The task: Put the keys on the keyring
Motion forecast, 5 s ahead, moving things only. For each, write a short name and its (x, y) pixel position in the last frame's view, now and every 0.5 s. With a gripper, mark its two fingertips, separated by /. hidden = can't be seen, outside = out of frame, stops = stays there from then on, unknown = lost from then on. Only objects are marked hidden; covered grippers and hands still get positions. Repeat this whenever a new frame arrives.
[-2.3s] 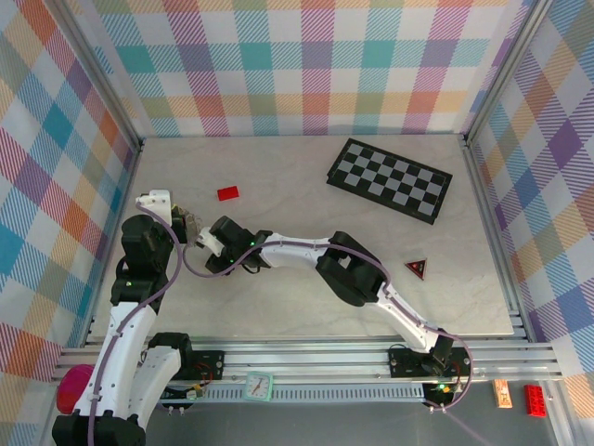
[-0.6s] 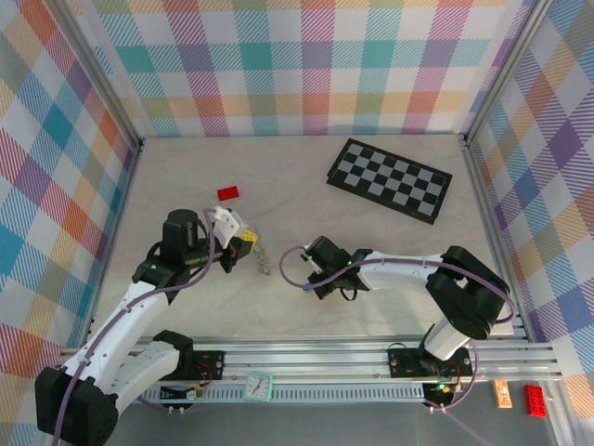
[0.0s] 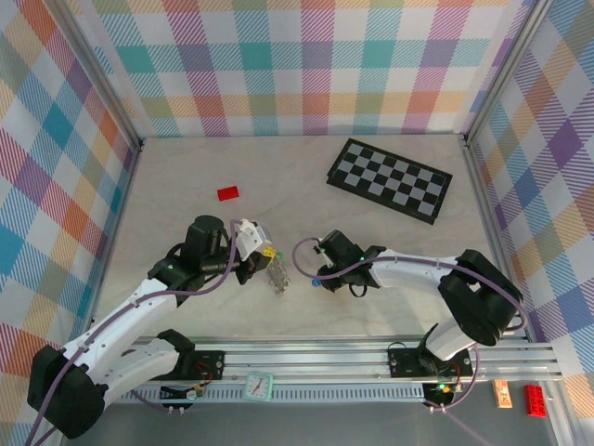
blue-headed key: (319, 282) (320, 282) (320, 281) (321, 280) (321, 280) hidden hidden (297, 266) (288, 263) (284, 262) (283, 262)
robot's right gripper: (324, 277)/(330, 273) (327, 276)/(334, 272) (328, 282)/(333, 279) (328, 280)/(330, 279) (328, 273)/(328, 273) (326, 272)/(326, 272) (310, 262)/(310, 262) (297, 260)/(297, 260) (289, 258)/(289, 257) stops

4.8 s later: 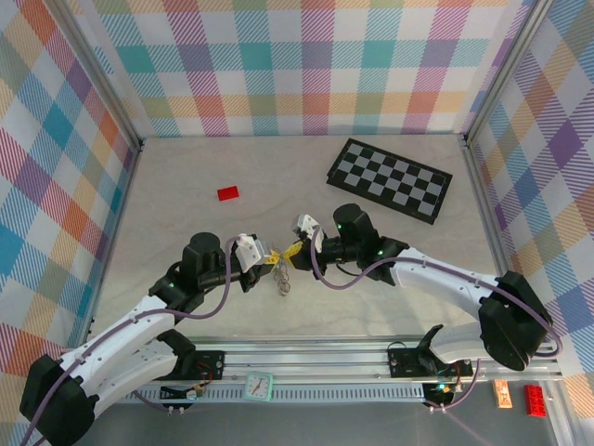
robot's right gripper: (284, 258)/(284, 258) (284, 257)/(284, 257) (284, 256)/(284, 256) (284, 258)/(284, 258) (290, 255)/(295, 247) (290, 256)/(291, 243) (285, 257)/(285, 249) stops

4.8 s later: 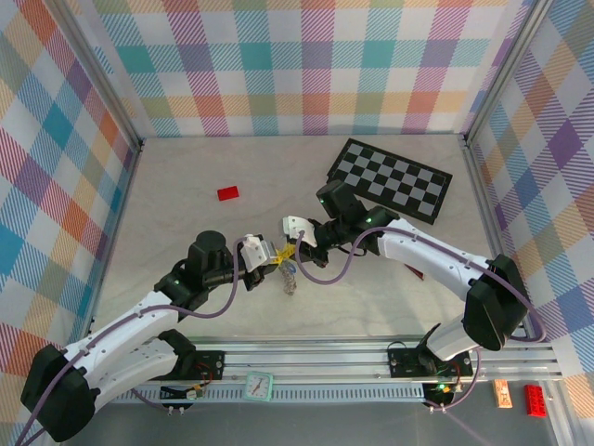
robot's right gripper: (284, 256)/(284, 256) (292, 258)/(293, 246) (291, 256)/(294, 252) (290, 257)/(290, 256) (290, 257)/(290, 257) (292, 254)/(297, 248) (293, 256)/(294, 245) (290, 254)/(290, 250) (292, 254)/(292, 254) (292, 256)/(292, 256) (294, 259)/(293, 248)

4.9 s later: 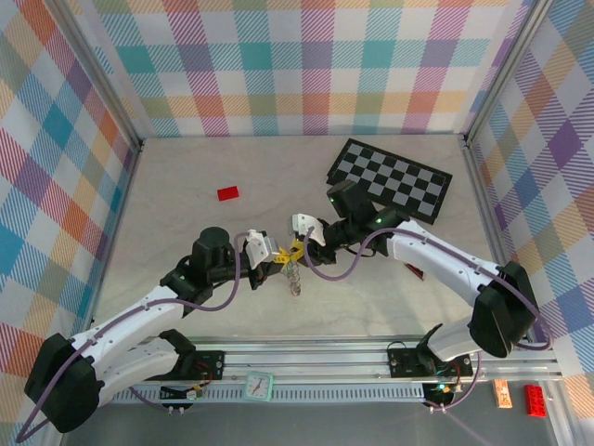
robot's right gripper: (292, 259)/(292, 252) (299, 253)/(303, 246) (294, 254)/(297, 253) (296, 255)/(296, 255) (294, 257)/(299, 255) (299, 259)/(300, 248) (296, 258)/(296, 253) stops

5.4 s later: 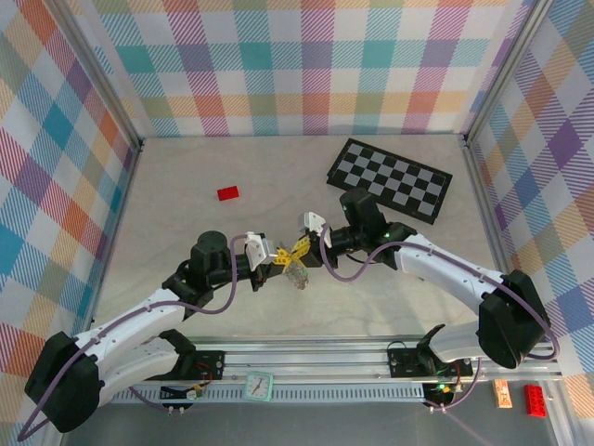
robot's right gripper: (292, 258)/(292, 255) (294, 257)/(294, 257) (294, 259)/(294, 259) (296, 266)/(295, 254) (302, 264)/(303, 251) (299, 261)/(300, 254) (300, 256)/(300, 256) (300, 258)/(300, 258) (303, 256)/(304, 250) (303, 253)/(307, 246) (295, 250)/(300, 247)

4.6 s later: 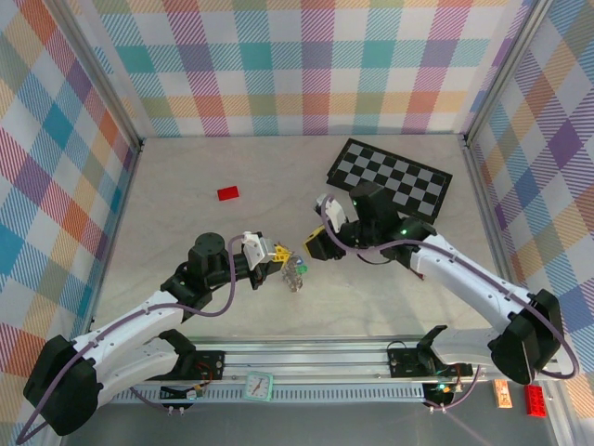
robot's right gripper: (303, 247)/(309, 241) (294, 253)/(299, 250) (296, 254)/(298, 252) (296, 254)/(298, 253) (299, 253)/(299, 253) (300, 254)/(305, 250) (297, 258)/(298, 248) (296, 261)/(296, 255) stops

